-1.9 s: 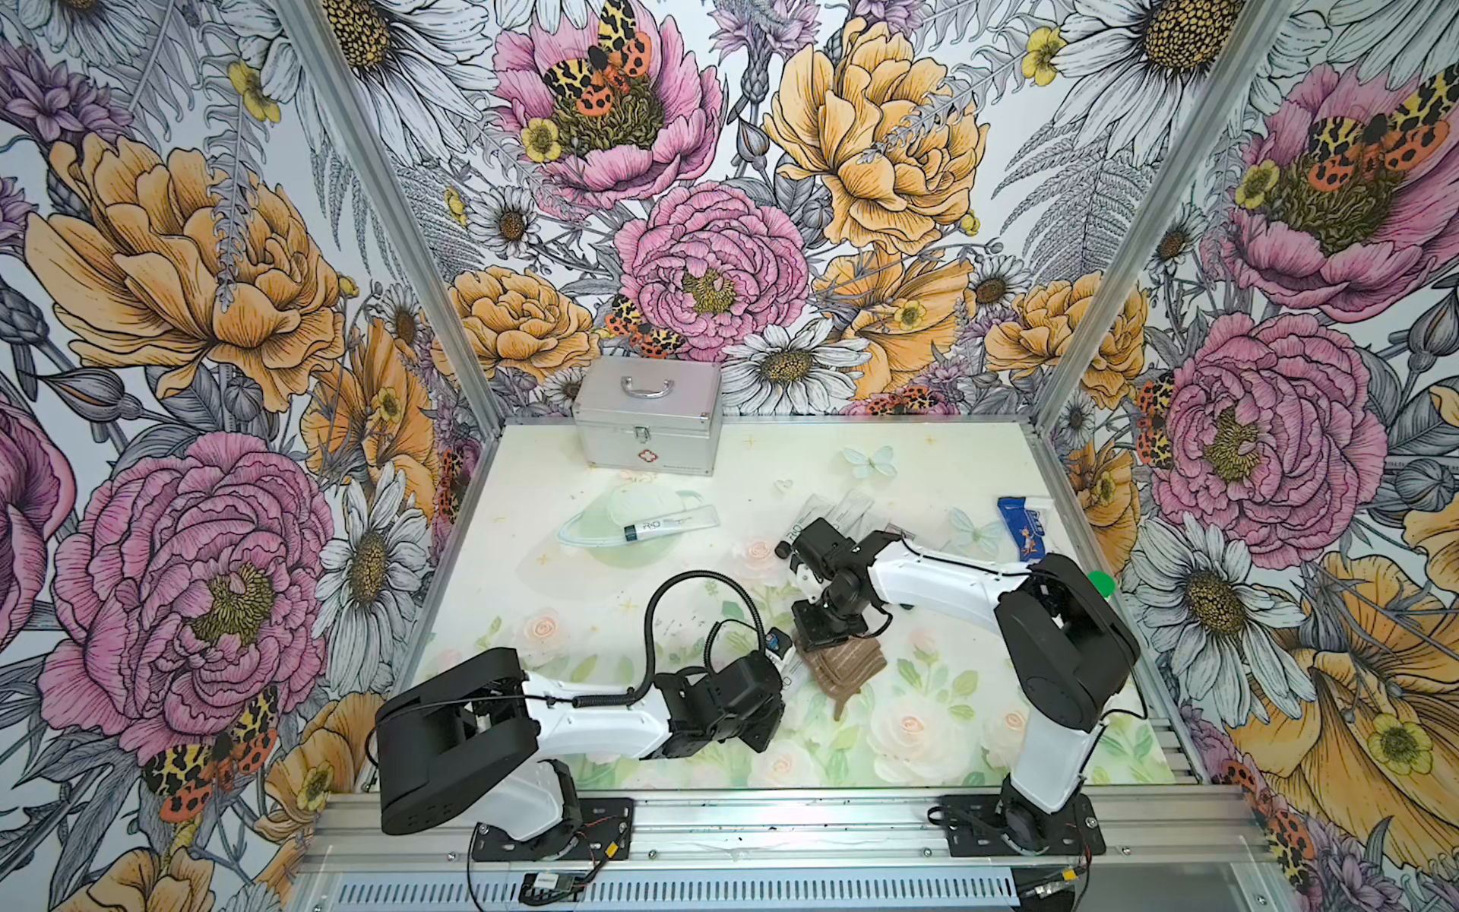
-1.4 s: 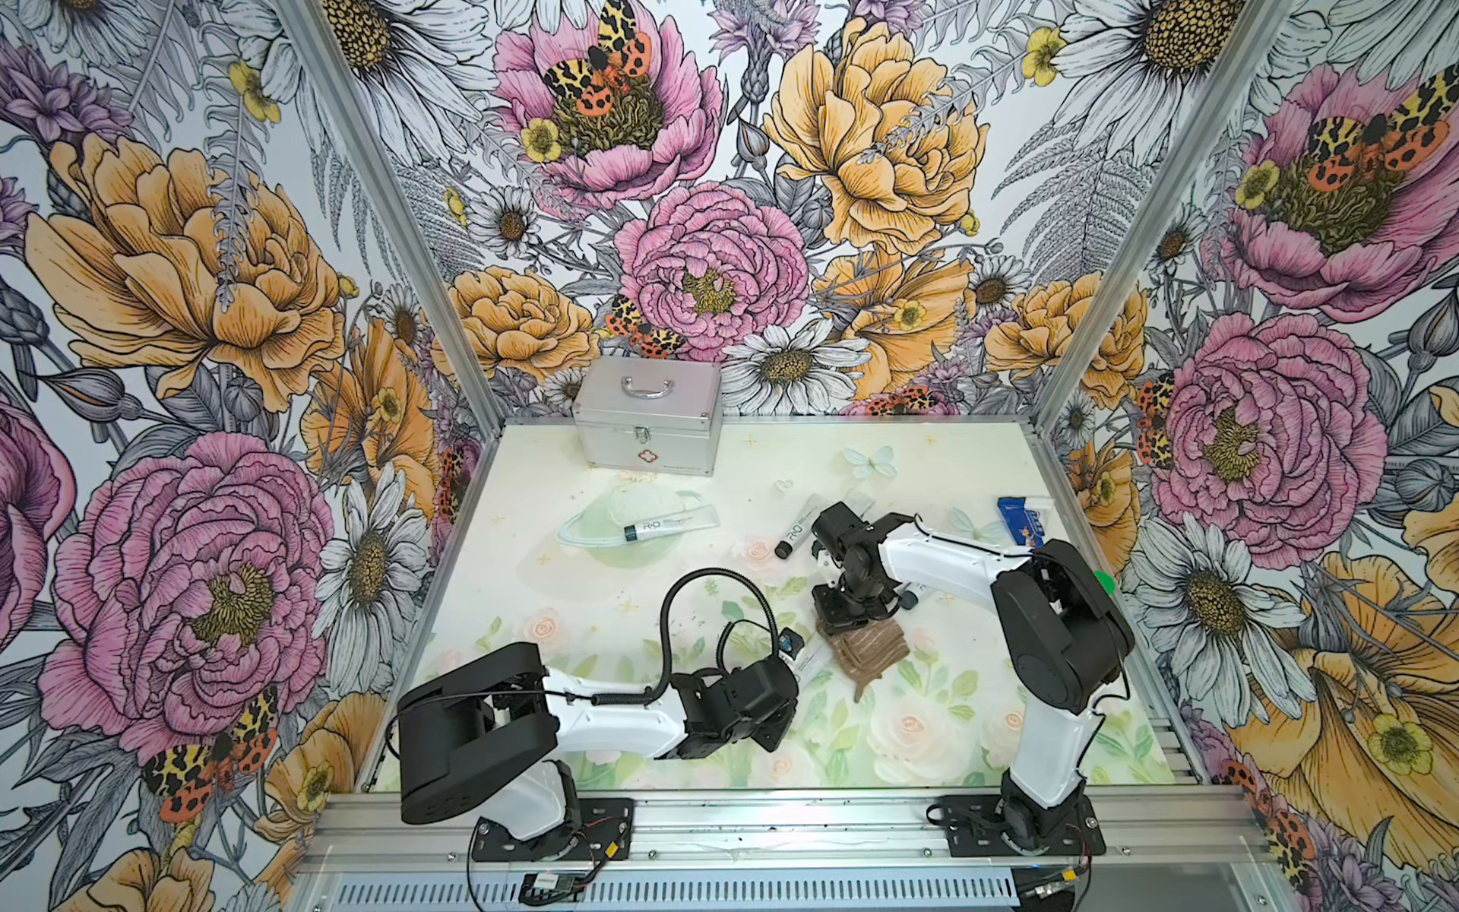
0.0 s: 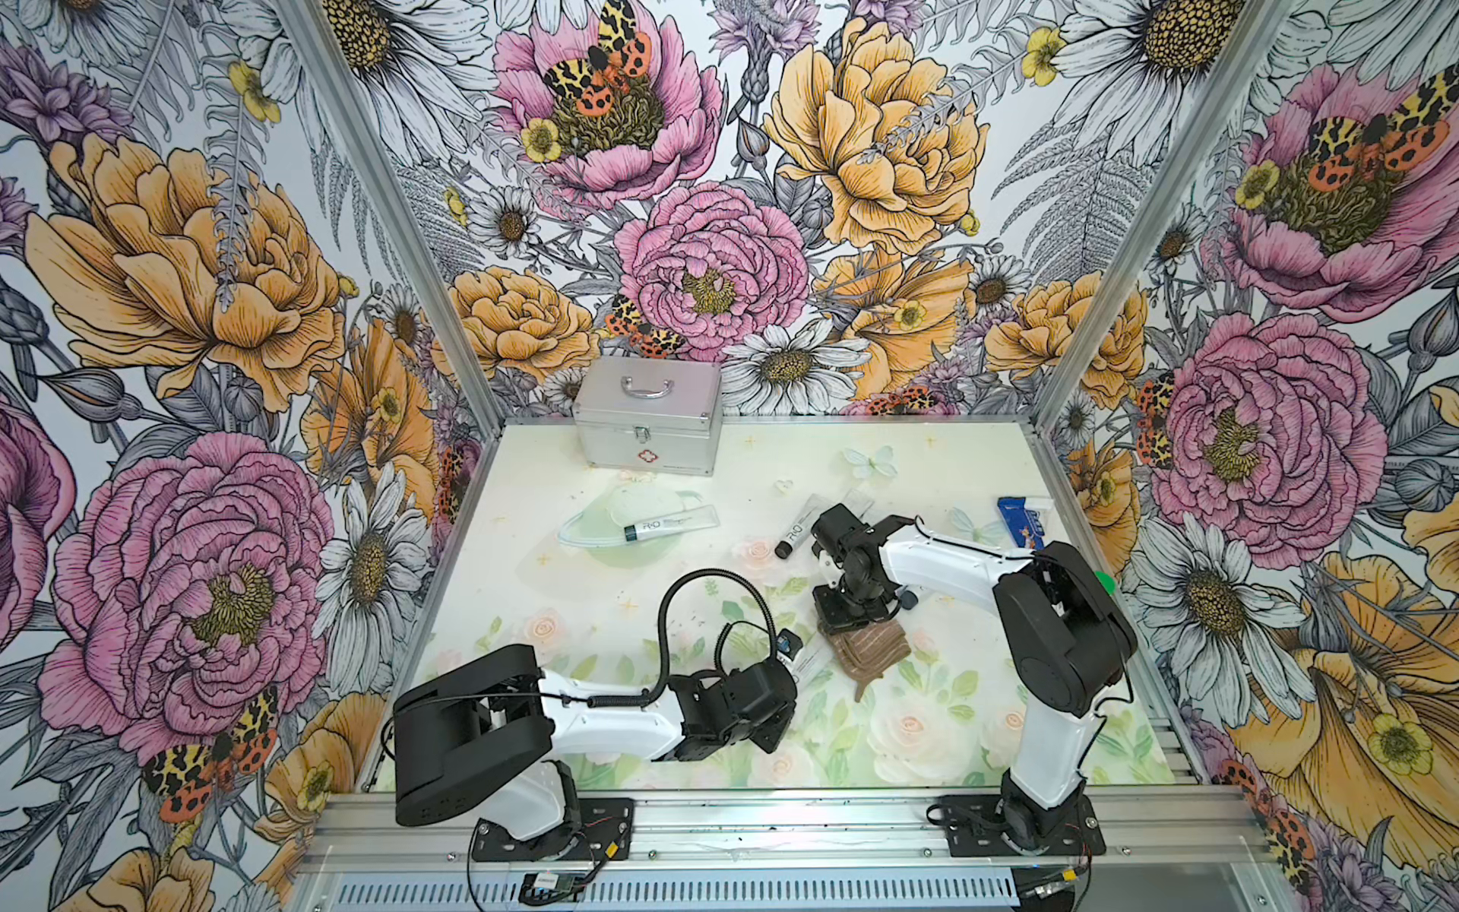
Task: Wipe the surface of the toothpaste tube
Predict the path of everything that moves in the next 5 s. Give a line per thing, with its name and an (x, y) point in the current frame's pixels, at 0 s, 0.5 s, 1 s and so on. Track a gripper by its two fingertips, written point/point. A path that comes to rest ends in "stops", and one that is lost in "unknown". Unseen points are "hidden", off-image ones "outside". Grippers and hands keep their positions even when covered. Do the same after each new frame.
brown cloth: (866, 650) (854, 662) (858, 661) (863, 665) (863, 675) (874, 665) (849, 678) (842, 666) (860, 650) (846, 661) (848, 657)
right gripper: (837, 629)/(855, 625) (826, 641)/(844, 637) (829, 642)/(848, 637) (834, 646)/(853, 642) (835, 655)/(853, 651) (845, 646)/(863, 641) (820, 655)/(839, 651) (814, 645)/(833, 641) (831, 630)/(849, 626) (817, 643)/(835, 638) (820, 639)/(838, 634)

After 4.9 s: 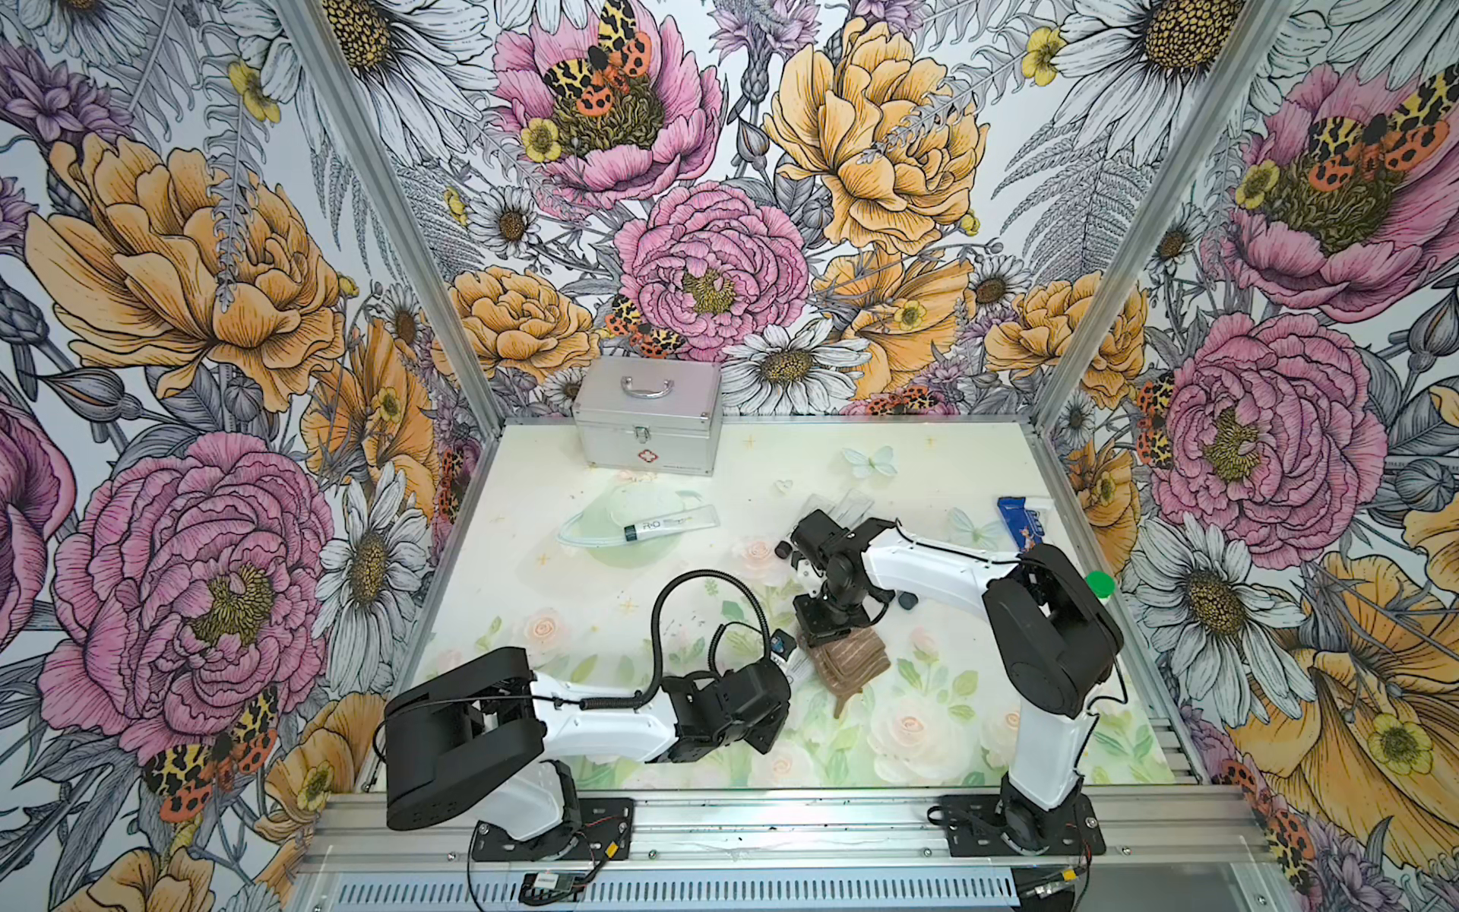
brown cloth: (846, 659) (857, 648) (846, 663) (849, 661) (852, 660) (853, 667) (862, 659) (851, 676) (870, 668) (865, 694) (869, 698)
white tube with purple cap: (791, 677) (791, 677) (791, 677) (791, 677) (790, 677) (790, 677) (790, 677) (781, 669) (764, 636) (742, 580) (760, 537)
left gripper: (768, 691)/(784, 705) (768, 691)/(784, 705) (768, 691)/(784, 705) (768, 691)/(784, 705) (768, 691)/(784, 705) (768, 691)/(783, 705) (766, 691)/(781, 704) (760, 687)/(776, 698) (743, 659)/(759, 670) (727, 605)/(745, 611) (746, 558)/(766, 563)
right gripper: (818, 641)/(837, 636) (828, 632)/(846, 627) (818, 643)/(836, 639) (819, 641)/(837, 637) (821, 641)/(839, 636) (822, 648)/(840, 643) (831, 643)/(849, 638) (822, 656)/(840, 652) (841, 652)/(859, 647) (833, 678)/(851, 671) (837, 682)/(855, 675)

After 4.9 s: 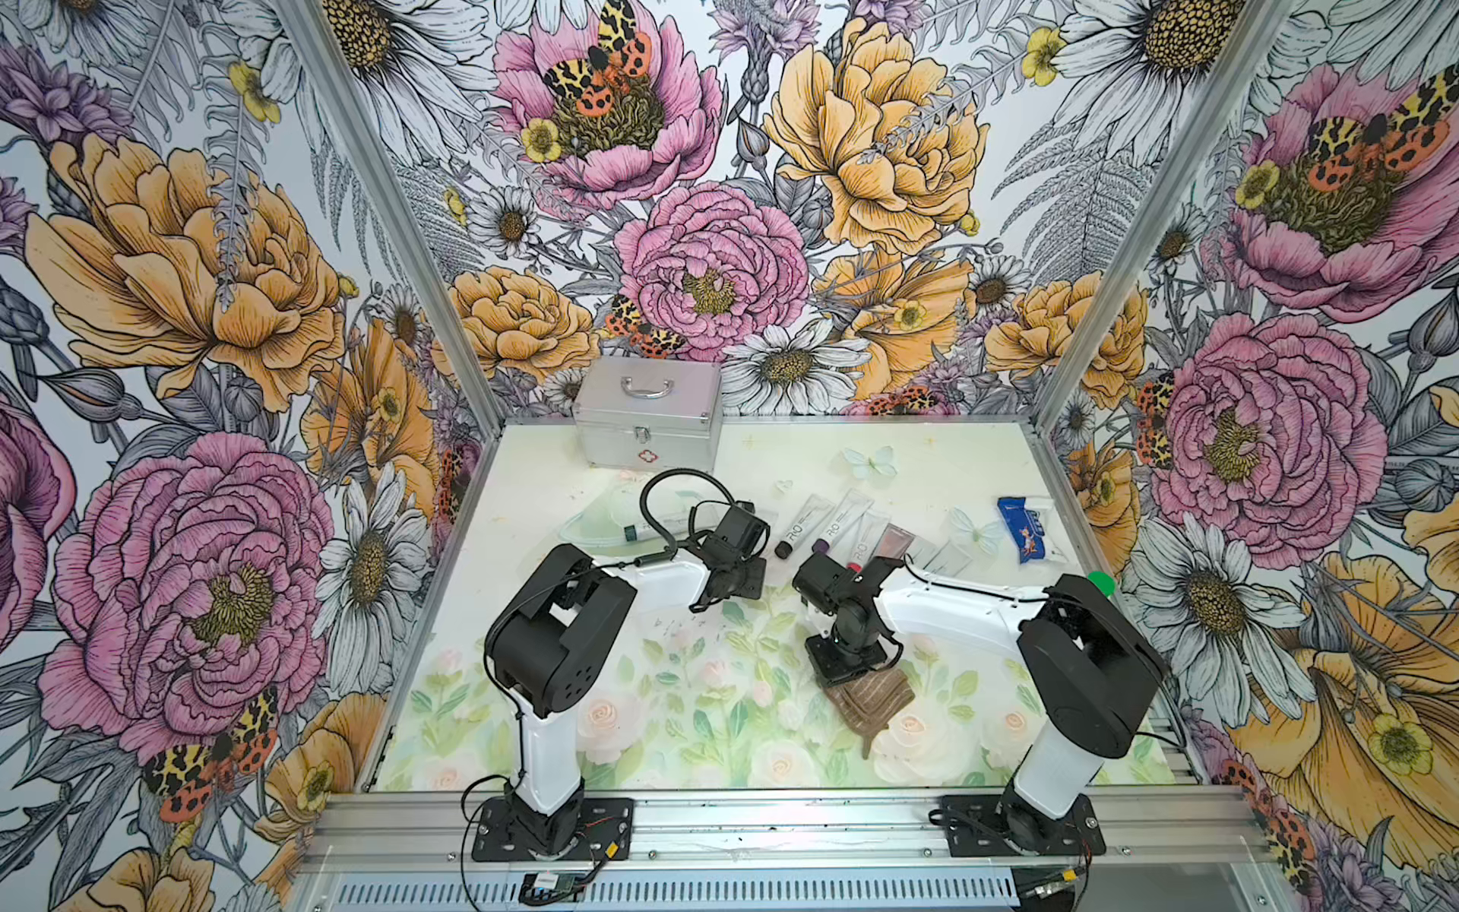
left gripper: (743, 563)/(761, 568) (759, 538)/(782, 545) (738, 485)/(742, 516) (669, 474)/(676, 508) (665, 493)/(671, 526) (673, 514)/(681, 533) (676, 520)/(694, 531) (682, 540)/(700, 547) (720, 620)/(739, 629) (773, 700)/(789, 711) (787, 709)/(800, 725)

